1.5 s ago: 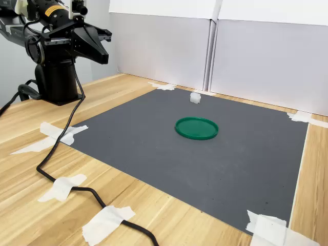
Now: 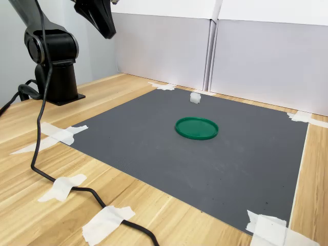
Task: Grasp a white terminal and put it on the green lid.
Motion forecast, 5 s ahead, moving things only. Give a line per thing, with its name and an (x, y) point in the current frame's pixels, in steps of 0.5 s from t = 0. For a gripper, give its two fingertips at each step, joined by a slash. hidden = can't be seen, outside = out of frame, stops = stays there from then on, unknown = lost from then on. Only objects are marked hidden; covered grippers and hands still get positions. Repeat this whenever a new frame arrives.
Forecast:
white terminal block: (195, 98) (195, 98) (195, 98) (195, 98) (195, 98) (195, 98) (195, 98) (195, 98) hidden hidden (190, 103)
black robot gripper: (109, 37)/(112, 35) (119, 64)/(127, 61) (139, 72)/(151, 63) (170, 78)/(178, 69) (187, 88)/(194, 78) (191, 98)/(198, 89) (192, 103)/(198, 95) (194, 102)/(197, 97) (195, 95)/(198, 91) (196, 89)/(198, 85) (192, 105)/(194, 101)

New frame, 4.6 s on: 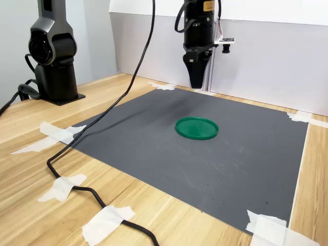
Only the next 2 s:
white terminal block: hidden (190, 104) (193, 119) (198, 130) (198, 130)
black robot gripper: (196, 88)/(198, 84) (192, 109)/(194, 104) (193, 116)/(196, 108) (191, 79)/(195, 70) (184, 27)/(189, 22)

